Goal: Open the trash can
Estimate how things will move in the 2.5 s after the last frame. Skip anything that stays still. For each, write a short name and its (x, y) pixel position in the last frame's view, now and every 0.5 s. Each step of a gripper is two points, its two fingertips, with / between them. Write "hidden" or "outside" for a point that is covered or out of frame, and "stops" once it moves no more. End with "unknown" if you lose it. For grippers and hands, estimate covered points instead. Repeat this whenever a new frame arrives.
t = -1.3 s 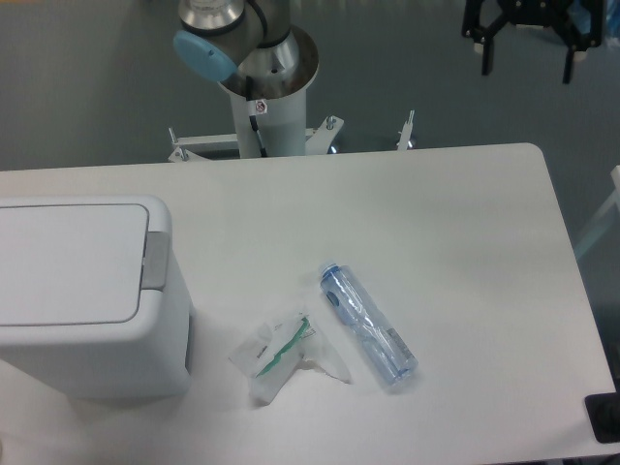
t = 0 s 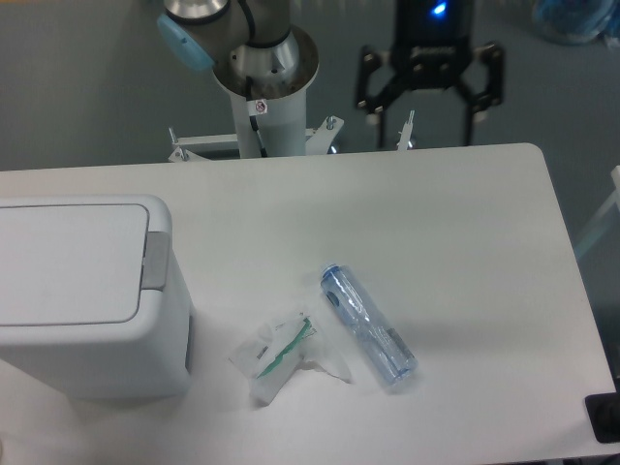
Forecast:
gripper: (463, 143)/(384, 145) (370, 192)/(293, 191) (280, 256)/(203, 251) (253, 273)/(176, 271) (239, 274)/(164, 271) (239, 274)/(165, 272)

